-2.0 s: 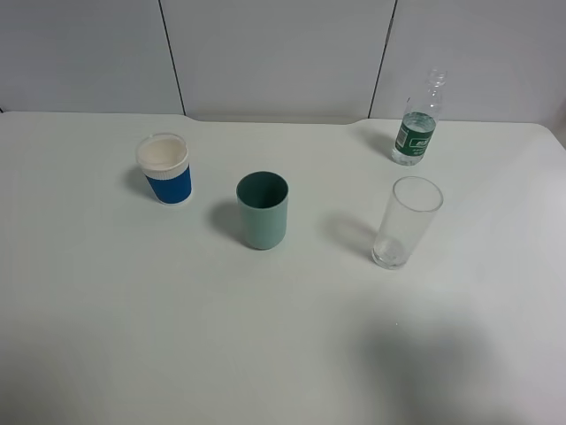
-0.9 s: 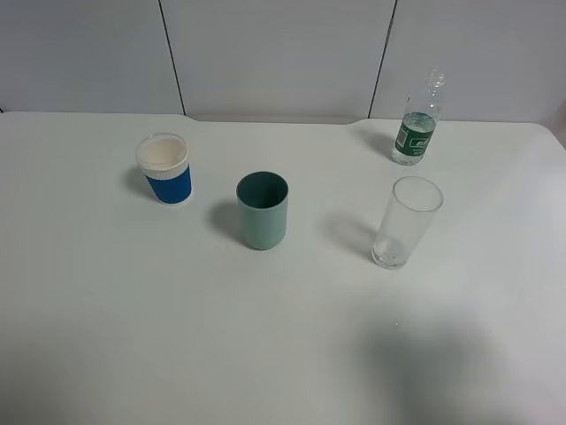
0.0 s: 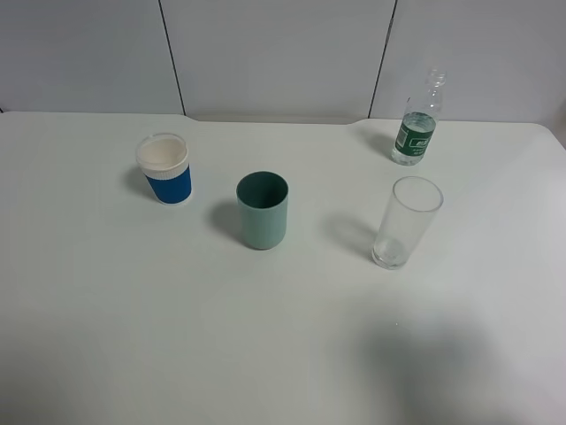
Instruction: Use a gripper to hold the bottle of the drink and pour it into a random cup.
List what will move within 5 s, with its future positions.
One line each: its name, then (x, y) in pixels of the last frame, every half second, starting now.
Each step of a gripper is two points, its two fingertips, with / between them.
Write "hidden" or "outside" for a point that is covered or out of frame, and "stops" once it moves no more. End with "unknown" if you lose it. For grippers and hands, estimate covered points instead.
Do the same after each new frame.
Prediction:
black robot gripper: outside outside outside outside outside (552, 186)/(549, 172) (519, 175)/(515, 164) (478, 180)/(474, 169) (448, 178)/(443, 165) (436, 171)/(428, 154) (430, 169)/(420, 146)

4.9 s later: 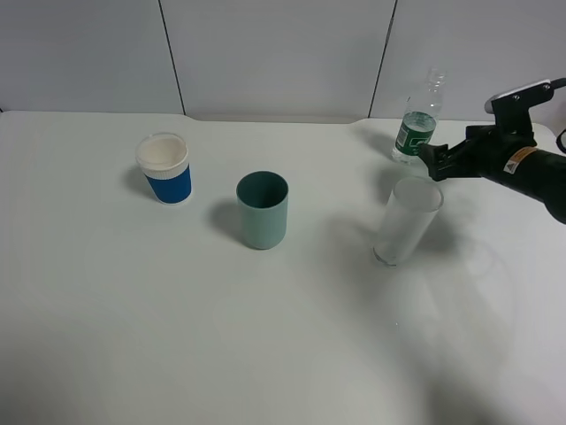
clear plastic bottle with green label: (418, 120) (418, 120) (421, 118) (421, 115) (418, 115) (421, 105) (430, 85) (439, 64) (448, 76) (456, 87) (460, 105)
black robot gripper: (431, 170)/(420, 147) (429, 166)/(418, 141) (415, 159)/(404, 136) (400, 153)/(389, 131) (395, 148)/(387, 126) (399, 137)/(395, 115) (408, 121)/(402, 98) (416, 104)/(409, 82) (432, 122)/(417, 98) (450, 140)/(428, 114) (465, 149)/(438, 133)

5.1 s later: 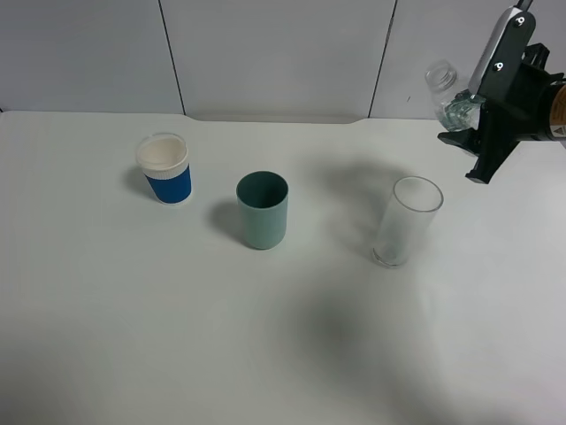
clear plastic bottle with green label: (461, 108) (457, 109) (436, 136) (428, 107) (391, 103) (346, 106) (313, 111) (288, 116) (279, 117) stops
black robot gripper: (467, 151)/(440, 136) (464, 149)/(436, 133) (440, 172)/(413, 158) (432, 151)/(405, 133) (389, 141)/(373, 117) (336, 133)/(336, 103) (300, 132)/(305, 98) (279, 137)/(281, 100) (274, 137)/(271, 100) (281, 136)/(268, 100) (285, 135)/(268, 100)

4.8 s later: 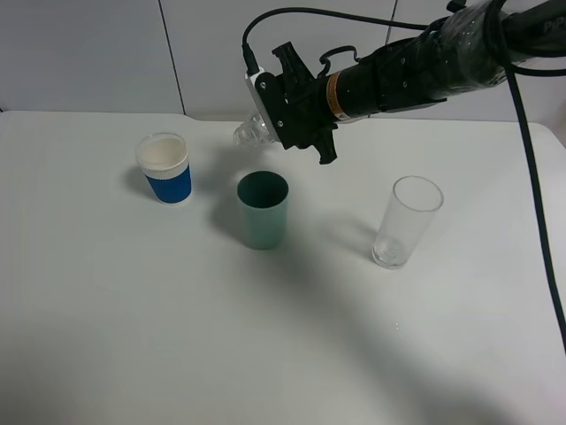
black robot gripper: (285, 135)/(268, 100) (287, 134)/(267, 100) (288, 132)/(266, 99) (290, 129)/(266, 99) (294, 127)/(268, 97) (296, 126)/(271, 96) (295, 124)/(269, 95) (296, 125)/(269, 97) (296, 126)/(270, 100) (297, 126)/(270, 101) (296, 118)/(268, 91)

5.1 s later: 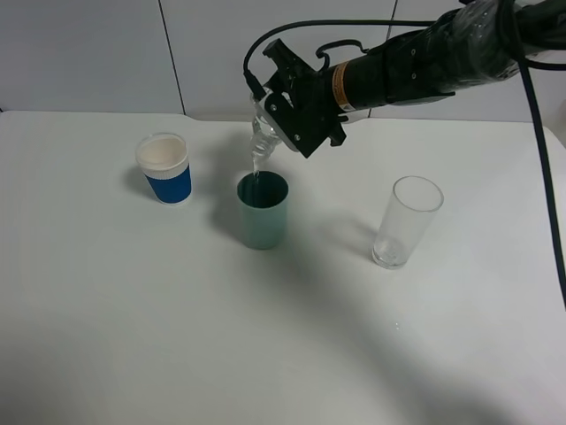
clear plastic bottle with green label: (284, 110) (279, 112) (279, 112) (278, 112) (277, 112) (275, 112) (273, 112) stops
black robot gripper: (296, 117)/(267, 89) (293, 116)/(261, 90) (292, 115)/(259, 91) (292, 115)/(257, 92) (291, 114)/(256, 93) (289, 113)/(253, 94) (287, 112)/(250, 95) (285, 111)/(247, 96) stops

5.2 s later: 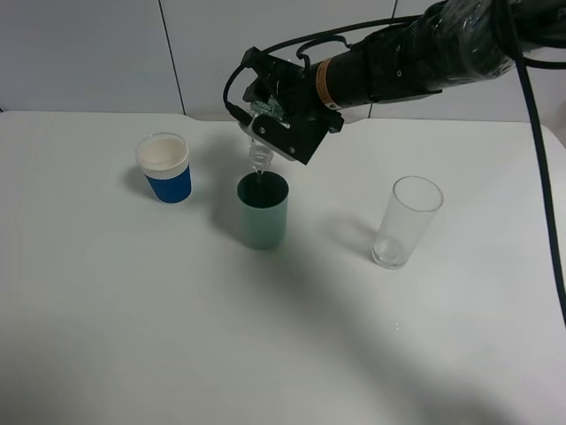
clear plastic bottle with green label: (270, 109) (266, 106) (268, 108) (267, 109) (264, 110) (261, 110) (258, 107) (266, 92) (323, 23) (358, 51) (398, 87)
black robot gripper: (284, 106)/(245, 95) (281, 104)/(242, 93) (283, 104)/(244, 94) (282, 104)/(241, 95) (279, 104)/(239, 97) (276, 104)/(237, 99) (274, 100)/(235, 95) (274, 103)/(249, 70) (302, 78)/(287, 49) (341, 95)/(326, 71) (379, 132)/(365, 108)

